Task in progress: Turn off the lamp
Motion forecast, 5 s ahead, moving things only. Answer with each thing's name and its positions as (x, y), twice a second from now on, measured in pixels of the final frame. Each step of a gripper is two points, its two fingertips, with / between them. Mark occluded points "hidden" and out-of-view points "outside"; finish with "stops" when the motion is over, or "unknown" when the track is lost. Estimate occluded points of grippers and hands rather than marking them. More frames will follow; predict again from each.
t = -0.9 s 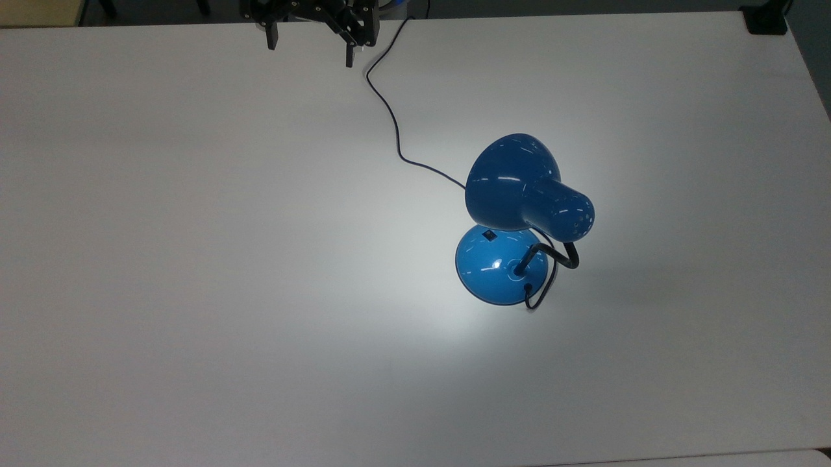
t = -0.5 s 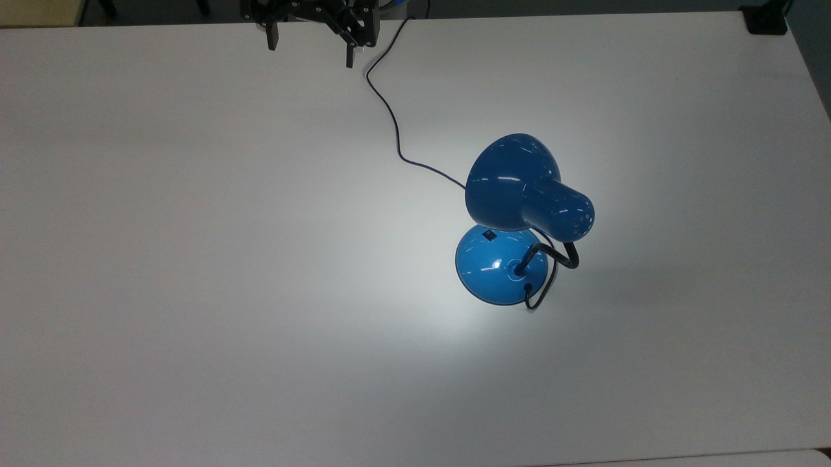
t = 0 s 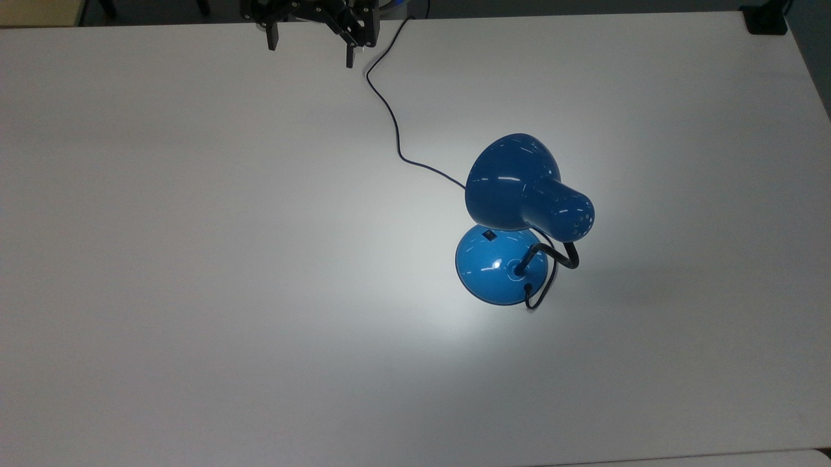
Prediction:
black robot gripper: (273, 49)/(349, 66) (293, 61)/(332, 68) (319, 74)/(326, 74) (384, 127)/(389, 127) (441, 171)/(446, 171) (475, 205)/(480, 205) (484, 229)/(489, 228) (487, 235)/(492, 234) (472, 225)/(477, 223) (405, 166)/(418, 166) (332, 91)/(376, 95)

